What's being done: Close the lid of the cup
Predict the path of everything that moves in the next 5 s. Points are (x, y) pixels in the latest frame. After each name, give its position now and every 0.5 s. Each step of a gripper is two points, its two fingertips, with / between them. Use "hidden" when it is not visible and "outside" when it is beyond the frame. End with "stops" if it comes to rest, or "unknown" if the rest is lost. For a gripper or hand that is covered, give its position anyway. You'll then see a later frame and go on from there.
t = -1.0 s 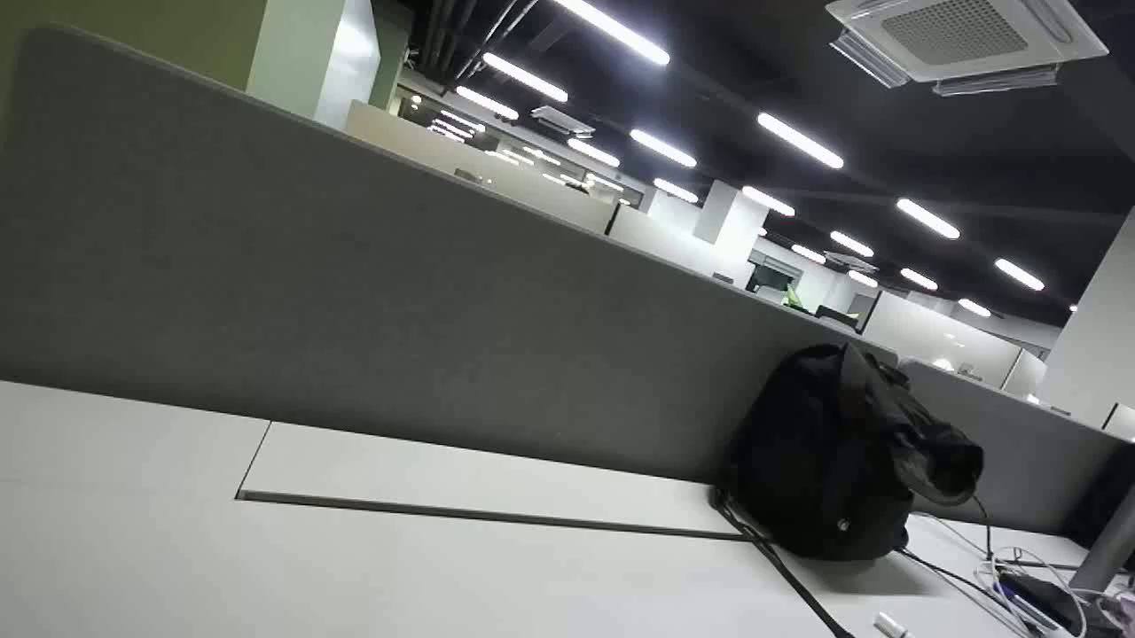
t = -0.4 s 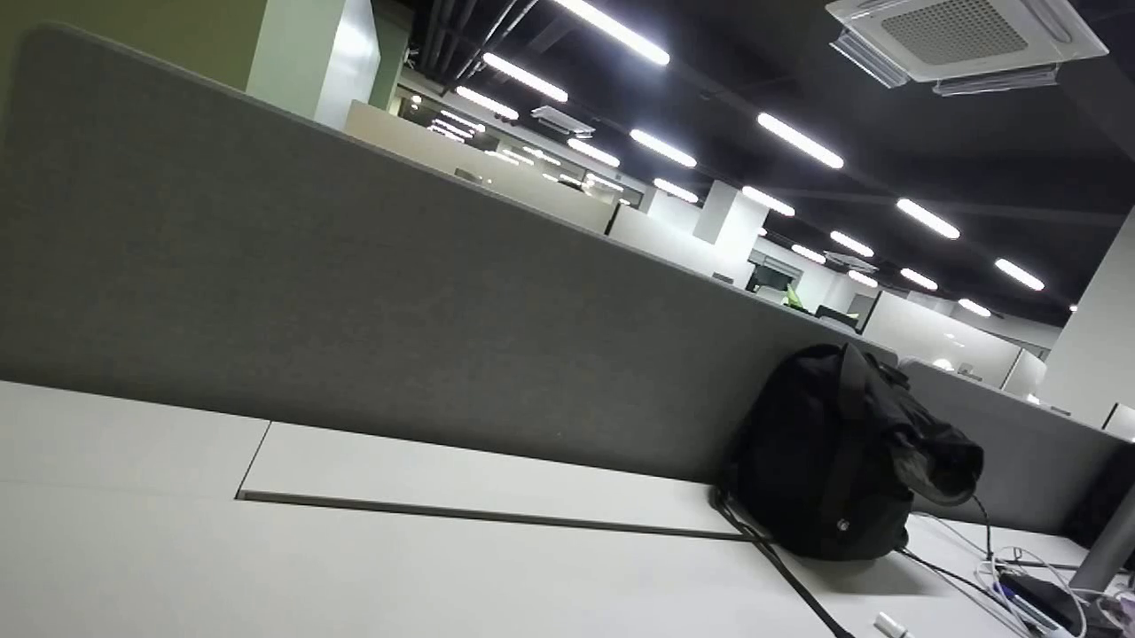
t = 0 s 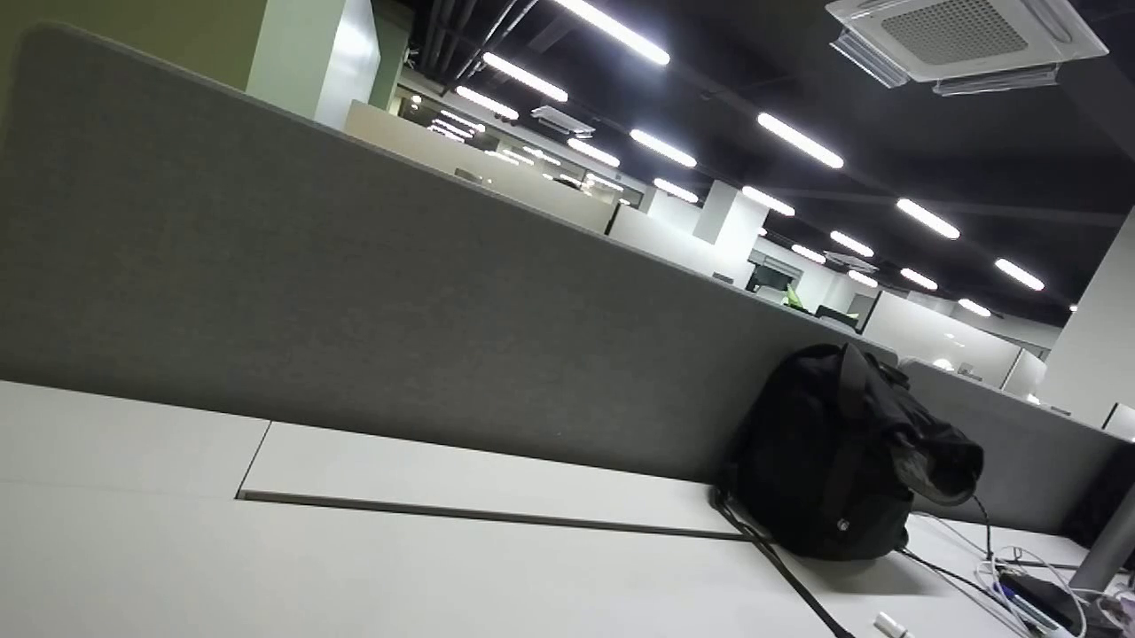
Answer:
gripper: outside outside (1091, 522)/(1089, 523) (1096, 587)/(1096, 587) (1109, 594)/(1109, 594) (1109, 594)/(1109, 594) (1062, 608)/(1062, 608) outside outside outside outside

